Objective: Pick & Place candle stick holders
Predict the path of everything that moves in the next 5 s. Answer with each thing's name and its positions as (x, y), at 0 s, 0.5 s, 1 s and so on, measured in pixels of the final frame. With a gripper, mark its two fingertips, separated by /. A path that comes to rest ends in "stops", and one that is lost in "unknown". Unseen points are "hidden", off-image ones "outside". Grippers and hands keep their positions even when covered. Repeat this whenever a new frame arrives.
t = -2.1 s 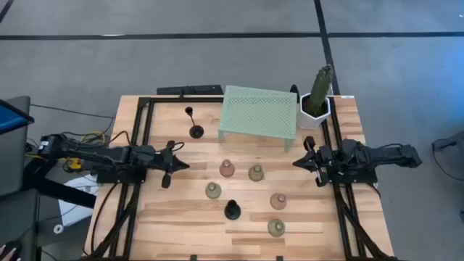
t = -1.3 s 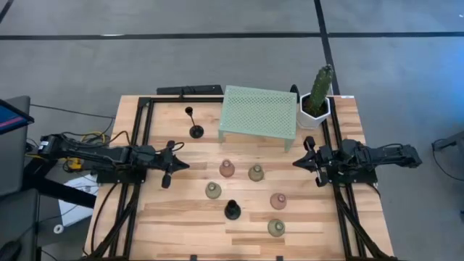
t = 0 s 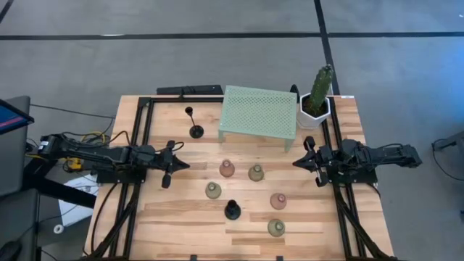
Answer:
robot's left gripper: (190, 166)/(190, 166) (190, 166)/(190, 166) (190, 166)/(190, 166) (191, 165)/(191, 165) (190, 149)/(190, 149) (186, 136)/(186, 136) (190, 131)/(191, 131) (187, 122)/(191, 127) (185, 117)/(192, 122) (193, 114)/(199, 118) (197, 116)/(197, 116)
robot's right gripper: (293, 164)/(293, 164) (293, 164)/(293, 164) (293, 164)/(293, 164) (293, 164)/(293, 164) (292, 153)/(292, 153) (292, 146)/(292, 146) (294, 143)/(294, 143) stops

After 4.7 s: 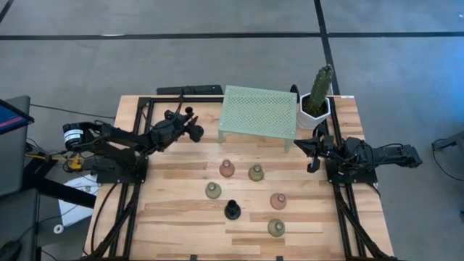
tall black candlestick holder: (194, 124) (194, 124) (203, 113) (224, 95) (252, 90) (258, 90) (263, 91) stops
robot's left gripper: (195, 114)/(198, 117) (197, 117)/(198, 117) (210, 109)/(210, 110) (229, 87)/(229, 87) (257, 83)/(257, 83) (267, 85)/(267, 85) (266, 81)/(267, 84) (264, 79)/(267, 87) (250, 78)/(254, 87) (219, 102)/(220, 107) (204, 151)/(203, 151)

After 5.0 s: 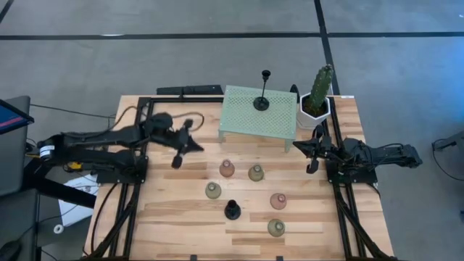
green glass candle holder: (213, 191) (213, 191) (213, 191) (213, 191) (213, 191) (214, 191) (215, 191) (213, 188) (212, 186) (214, 174) (219, 146)
robot's left gripper: (204, 151)/(203, 151) (198, 170)/(198, 170) (200, 179)/(200, 180) (203, 182)/(202, 183) (206, 180)/(200, 189) (217, 181)/(210, 192) (221, 186)/(213, 197) (221, 187)/(217, 194) (221, 186)/(218, 192) (216, 170)/(215, 176) (212, 144)/(213, 150)

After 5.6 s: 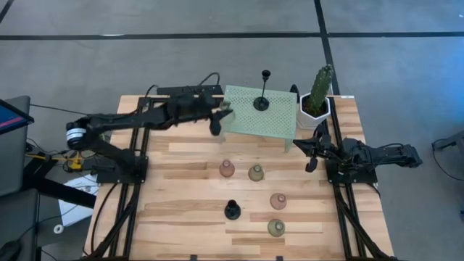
green glass candle holder: (226, 112) (236, 96) (236, 93) (237, 94) stops
robot's left gripper: (230, 104)/(233, 110) (240, 89)/(243, 94) (239, 84)/(242, 89) (240, 86)/(243, 91) (241, 87)/(245, 93) (240, 85)/(246, 95) (230, 87)/(236, 99) (211, 115)/(211, 126) (205, 149)/(203, 155) (205, 164)/(202, 168) (205, 164)/(203, 168)

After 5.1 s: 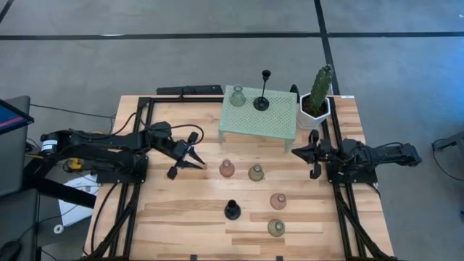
pink glass candle holder: (278, 201) (278, 201) (278, 201) (278, 201) (278, 201) (278, 201) (278, 201) (278, 202) (279, 201) (279, 195) (277, 170)
robot's right gripper: (292, 151)/(292, 151) (288, 162)/(288, 162) (292, 186)/(292, 186) (293, 189)/(293, 189) (292, 194)/(290, 188) (287, 200)/(284, 189) (282, 205)/(279, 193) (276, 211)/(273, 196) (274, 208)/(272, 199) (273, 202)/(272, 197) (271, 188)/(271, 183)

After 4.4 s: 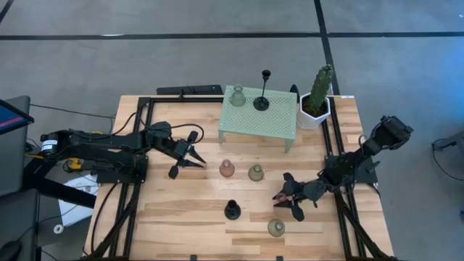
pink glass candle holder: (280, 200) (278, 175) (276, 151) (276, 130) (277, 112) (278, 102) (280, 102) (280, 104) (280, 104) (277, 105) (275, 109)
robot's right gripper: (273, 205)/(272, 200) (272, 191)/(272, 186) (268, 159)/(270, 153) (270, 116)/(274, 112) (271, 101)/(276, 99) (274, 95)/(278, 92) (276, 96)/(282, 93) (274, 100)/(283, 94) (273, 101)/(284, 94) (270, 100)/(280, 92) (272, 110)/(281, 101)

